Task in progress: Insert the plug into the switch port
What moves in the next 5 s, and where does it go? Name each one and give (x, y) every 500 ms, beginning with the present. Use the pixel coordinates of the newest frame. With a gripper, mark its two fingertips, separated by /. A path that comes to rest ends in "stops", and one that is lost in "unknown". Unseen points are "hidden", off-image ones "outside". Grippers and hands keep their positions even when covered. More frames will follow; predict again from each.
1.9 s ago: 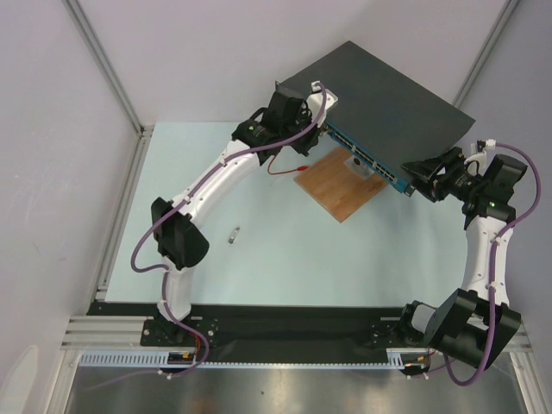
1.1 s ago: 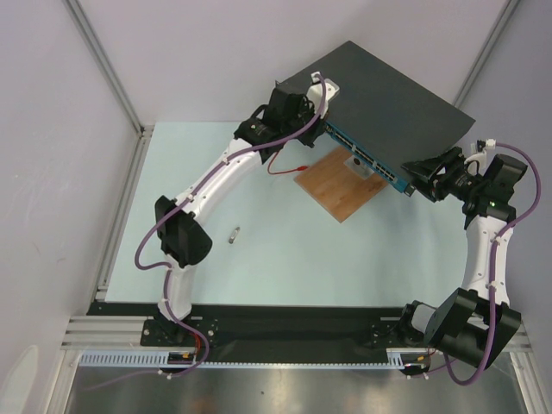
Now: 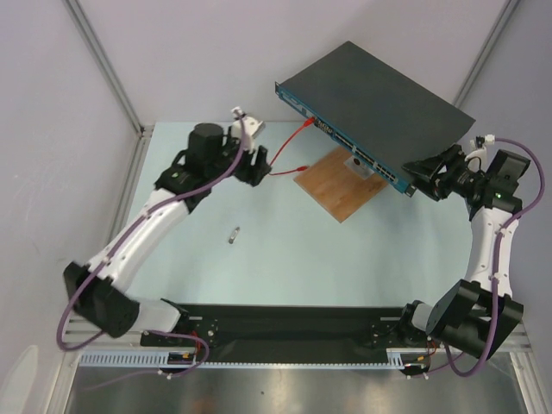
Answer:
small silver transceiver plug: (234, 235) (234, 235) (234, 235) (235, 227) (238, 212) (251, 203) (263, 198) (270, 195) (274, 198) (279, 195) (284, 208)
robot's left gripper: (254, 156)/(271, 168) (223, 217)/(236, 226) (228, 238)/(236, 243) (233, 237)/(238, 239) (243, 209)/(243, 209) (263, 185)/(263, 185) (265, 189)/(265, 189) (268, 193)/(268, 193) (274, 196)/(274, 196) (272, 189)/(276, 202) (252, 200)/(261, 228)
robot's right gripper: (406, 166)/(411, 180) (413, 167)/(433, 178) (417, 169)/(443, 172) (414, 170)/(438, 172) (401, 166)/(415, 167) (335, 177)/(343, 172) (299, 195)/(304, 195) (285, 198)/(289, 197) (279, 199)/(281, 199) (282, 197)/(282, 197) (294, 206)/(294, 206)

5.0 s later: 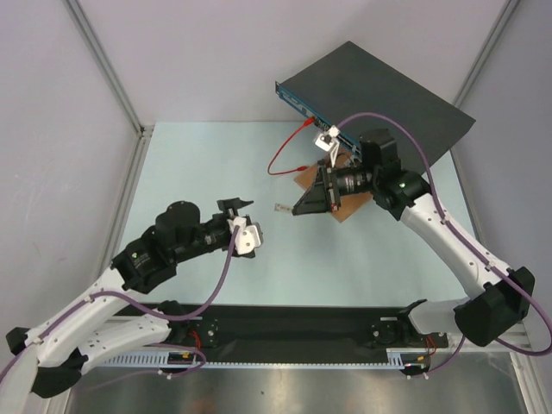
small silver transceiver plug: (285, 209) (280, 234) (277, 233) (276, 233) (276, 234) (293, 216) (308, 180) (316, 166) (322, 152) (322, 141) (322, 140)
robot's left gripper: (253, 203)/(261, 231) (263, 221)/(267, 245) (269, 221)/(271, 240) (272, 227)/(273, 238) (274, 231)/(274, 235) (285, 217)/(287, 221) (303, 181)/(305, 184) (310, 161)/(313, 163) (315, 155)/(318, 156) (315, 145)/(318, 147) (318, 143)/(320, 144)
robot's right gripper: (293, 210)/(293, 210) (289, 235)/(289, 235) (285, 233)/(285, 233) (284, 233)/(284, 233) (285, 233)/(285, 229) (339, 158)/(348, 154) (423, 145)/(440, 155) (415, 164)/(424, 181) (407, 169)/(409, 179) stops

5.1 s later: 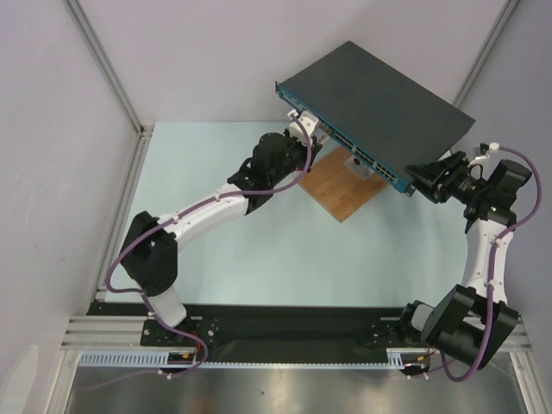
small silver transceiver plug: (323, 140) (323, 140) (323, 138) (324, 136) (324, 137) (315, 147) (329, 169) (331, 174) (327, 175) (324, 175) (325, 170)
robot's left gripper: (318, 143)/(320, 144) (318, 143)/(321, 145) (317, 141)/(320, 143) (318, 145)/(320, 147) (318, 145)/(320, 146) (307, 156)/(309, 158) (324, 180)/(325, 183) (323, 178)/(325, 181) (319, 173)/(325, 185) (317, 173)/(323, 185) (318, 180)/(320, 183)
robot's right gripper: (408, 169)/(409, 179) (408, 169)/(409, 179) (408, 169)/(409, 179) (408, 169)/(409, 179) (408, 169)/(410, 179) (434, 158)/(449, 168) (346, 160)/(355, 158) (331, 168)/(333, 168) (326, 169)/(326, 169) stops

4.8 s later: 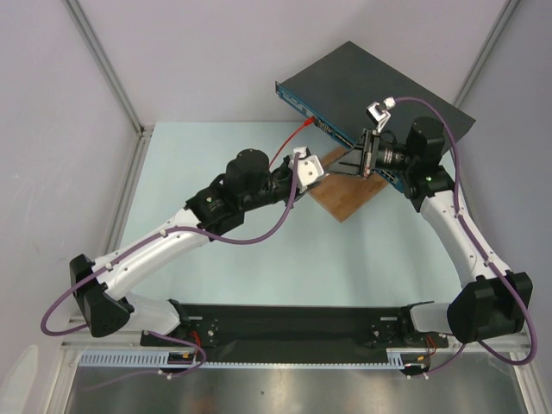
small silver transceiver plug: (323, 176) (329, 159) (320, 137) (322, 137) (325, 135) stops
robot's left gripper: (319, 178)/(320, 181) (320, 166)/(322, 169) (314, 148)/(316, 150) (312, 146)/(314, 148) (315, 150)/(317, 152) (318, 147)/(320, 149) stops
robot's right gripper: (325, 168)/(325, 168) (376, 137)/(383, 144) (440, 157)/(451, 172) (416, 165)/(421, 178) (417, 165)/(419, 175) stops

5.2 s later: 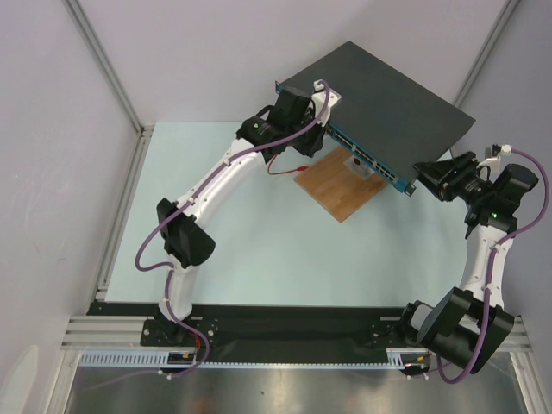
robot's left gripper: (317, 144)/(320, 146) (317, 145)/(319, 146) (318, 145)/(321, 147) (319, 143)/(321, 145) (318, 144)/(320, 146) (319, 144)/(321, 146) (321, 142)/(323, 144) (324, 141)/(326, 143) (326, 140)/(328, 142) (323, 132)/(331, 138) (309, 146)/(316, 153)

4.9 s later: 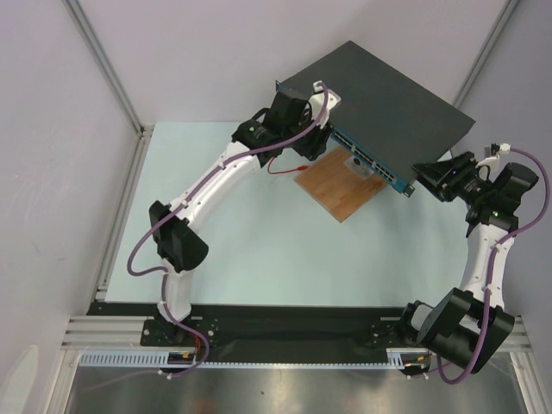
robot's left gripper: (313, 140)/(324, 149) (313, 144)/(313, 144) (322, 136)/(322, 136) (325, 132)/(325, 132) (324, 132)/(324, 132) (323, 137)/(323, 137) (325, 135)/(325, 135) (328, 137)/(329, 137) (328, 140)/(331, 141) (294, 134)/(307, 142) (227, 147)/(251, 154)
robot's right gripper: (415, 166)/(418, 176) (415, 166)/(418, 176) (415, 166)/(418, 176) (415, 166)/(418, 176) (415, 167)/(418, 176) (415, 167)/(418, 176) (415, 167)/(418, 176) (416, 167)/(418, 176) (416, 166)/(418, 176) (417, 166)/(419, 175) (425, 161)/(432, 177)

